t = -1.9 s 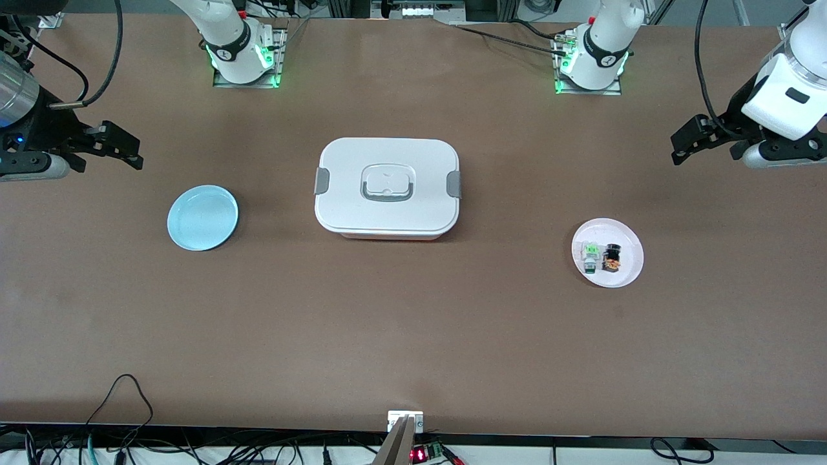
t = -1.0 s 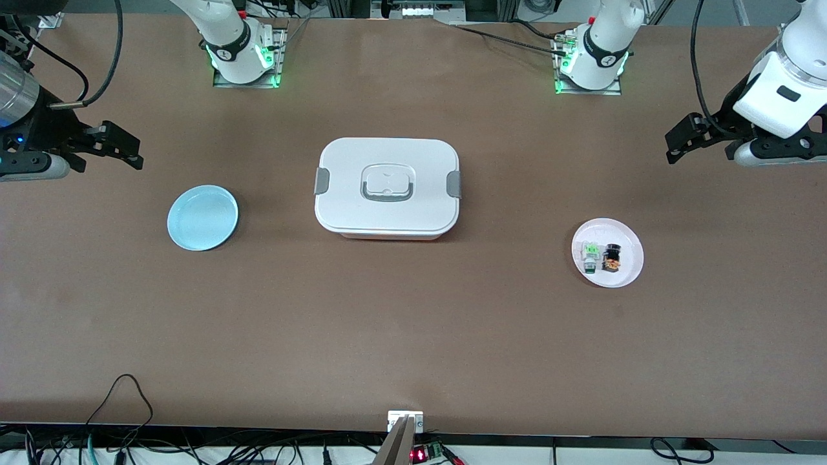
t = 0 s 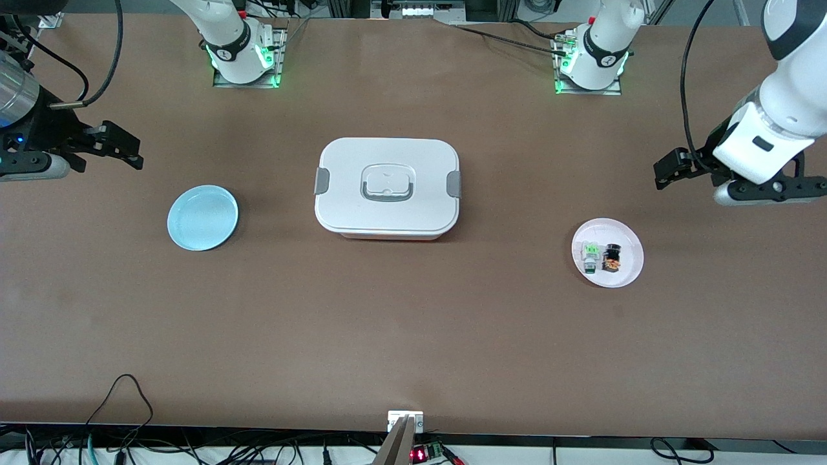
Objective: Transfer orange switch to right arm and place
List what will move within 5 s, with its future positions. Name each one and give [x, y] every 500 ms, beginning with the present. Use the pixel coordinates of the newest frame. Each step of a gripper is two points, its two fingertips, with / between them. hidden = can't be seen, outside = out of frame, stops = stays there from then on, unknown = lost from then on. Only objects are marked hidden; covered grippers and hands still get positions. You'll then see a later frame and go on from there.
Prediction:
orange and black switch: [611, 258] [611, 258] [611, 258] [611, 258] [611, 258] [611, 258] [611, 258] [611, 258] [611, 258] [608, 265] [537, 236]
robot's left gripper: [659, 184]/[710, 182] [651, 190]/[697, 208] [652, 203]/[681, 235] [646, 228]/[653, 267] [621, 234]/[618, 269] [626, 236]/[620, 269] [615, 242]/[610, 274] [614, 244]/[609, 275] [611, 249]/[607, 274] [606, 258]/[604, 282] [548, 240]/[550, 271]

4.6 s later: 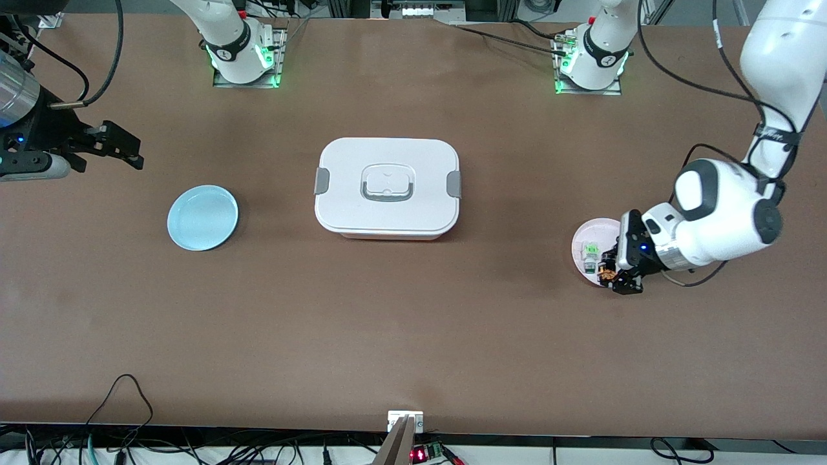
orange and black switch: [607, 266] [526, 231] [444, 196] [344, 159] [305, 151] [292, 138] [287, 133] [287, 133] [286, 133] [282, 136] [270, 146]
robot's left gripper: [604, 258]/[602, 283] [534, 233]/[536, 266] [436, 173]/[437, 217] [326, 137]/[332, 181] [293, 132]/[299, 177] [280, 118]/[286, 163] [276, 112]/[281, 157] [276, 112]/[281, 157] [275, 113]/[281, 158] [292, 121]/[301, 182] [395, 210]/[410, 273]
robot's right gripper: [86, 167]/[138, 165] [85, 166]/[138, 164] [109, 159]/[156, 154] [159, 129]/[171, 112] [202, 121]/[186, 115] [262, 131]/[242, 136] [292, 130]/[272, 140] [305, 133]/[292, 143] [305, 135]/[295, 141] [304, 141]/[295, 148] [294, 140]/[294, 140]

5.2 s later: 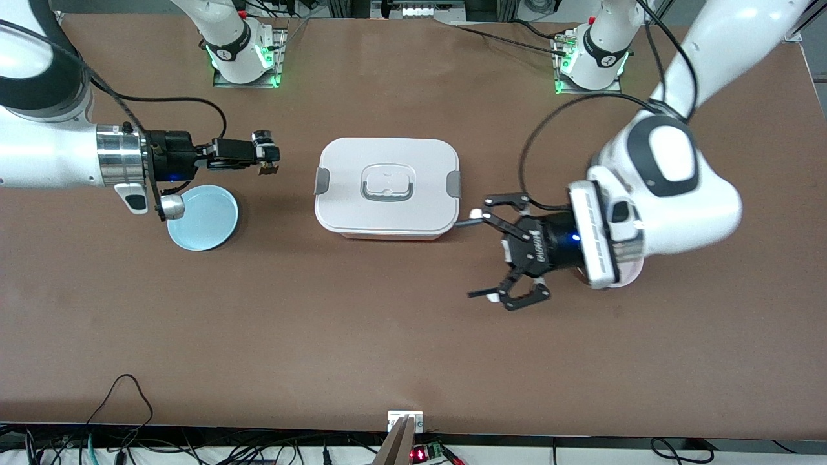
orange and black switch: [265, 151] [225, 168] [211, 186] [198, 203] [194, 212] [196, 216] stops
robot's left gripper: [451, 228]/[464, 292] [570, 224]/[571, 280] [631, 192]/[636, 243] [683, 166]/[714, 208] [714, 168]/[755, 205] [693, 142]/[736, 181] [694, 144]/[744, 170] [676, 162]/[727, 176] [674, 169]/[726, 178] [688, 174]/[741, 179] [699, 179]/[752, 184]
robot's right gripper: [274, 157]/[279, 154] [226, 181]/[237, 169] [194, 211]/[201, 196] [190, 218]/[196, 204] [196, 226]/[203, 213] [197, 228]/[205, 212] [187, 235]/[204, 206] [166, 224]/[193, 198] [133, 198]/[170, 179] [110, 162]/[155, 154] [82, 133]/[131, 132]

